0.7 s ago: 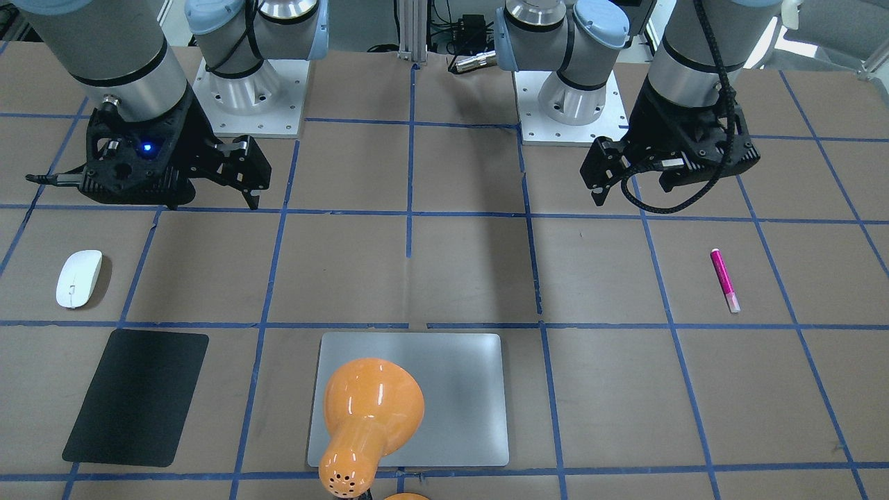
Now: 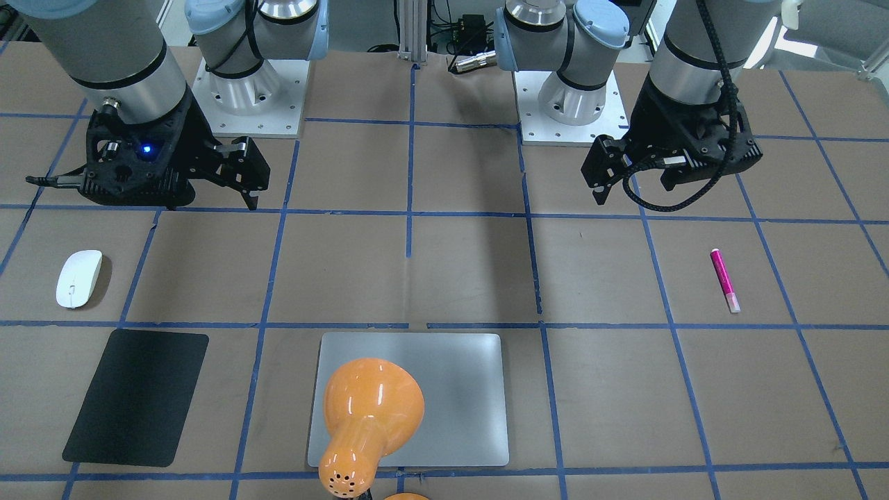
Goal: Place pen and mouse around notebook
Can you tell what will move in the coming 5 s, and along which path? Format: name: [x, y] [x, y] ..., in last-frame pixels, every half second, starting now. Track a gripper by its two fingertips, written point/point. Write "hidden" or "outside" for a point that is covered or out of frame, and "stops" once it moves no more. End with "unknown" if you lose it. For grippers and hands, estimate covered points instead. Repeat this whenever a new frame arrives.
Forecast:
white computer mouse: [79, 278] [79, 278] [79, 278] [79, 278] [79, 278] [79, 278] [79, 278] [79, 278] [74, 284] [75, 312] [100, 345]
robot's left gripper: [661, 187]/[599, 200] [661, 187]/[599, 200] [662, 187]/[600, 199] [678, 186]/[617, 199] [761, 193]/[703, 208] [826, 214]/[784, 238] [822, 244]/[795, 273] [777, 245]/[770, 282] [761, 247]/[758, 285] [759, 256]/[736, 282] [746, 265]/[709, 274]
robot's right gripper: [253, 204]/[180, 204] [233, 209]/[161, 207] [143, 222]/[80, 224] [113, 238]/[54, 239] [101, 261]/[44, 261] [107, 276]/[52, 280] [110, 279]/[57, 284] [109, 278]/[58, 283] [97, 281]/[62, 284] [100, 307]/[62, 310] [145, 380]/[107, 382]

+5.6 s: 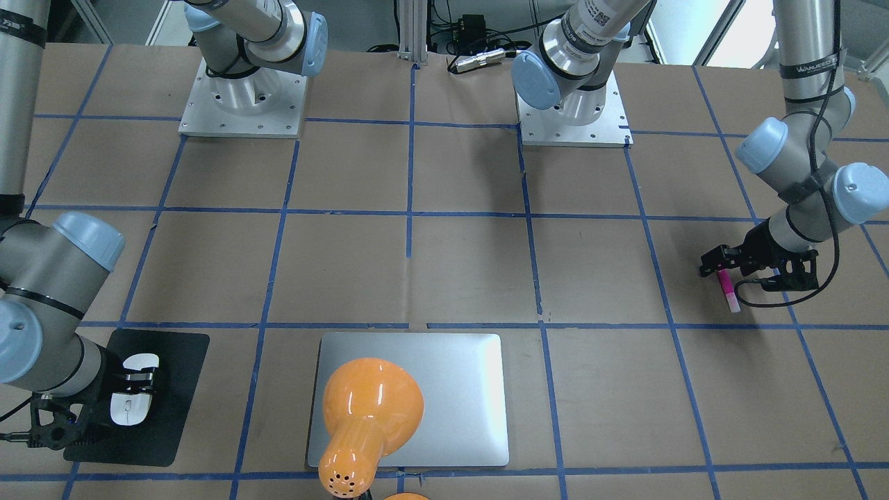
pink pen: [725, 279] [728, 280] [731, 280] [688, 278] [605, 272] [521, 267] [460, 264] [421, 265] [414, 267] stops
robot's left gripper: [740, 272]/[702, 273] [731, 274]/[712, 275] [728, 274]/[720, 274] [714, 277]/[707, 278] [632, 282]/[626, 287] [523, 270]/[520, 277] [435, 257]/[434, 265] [405, 263]/[404, 270] [420, 249]/[410, 278] [487, 221]/[452, 248] [611, 170]/[556, 182]
robot's right gripper: [158, 389]/[117, 391] [154, 339]/[88, 344] [228, 177]/[155, 183] [251, 166]/[176, 174] [251, 175]/[176, 179] [258, 182]/[184, 187] [258, 183]/[186, 188] [249, 184]/[177, 188] stops

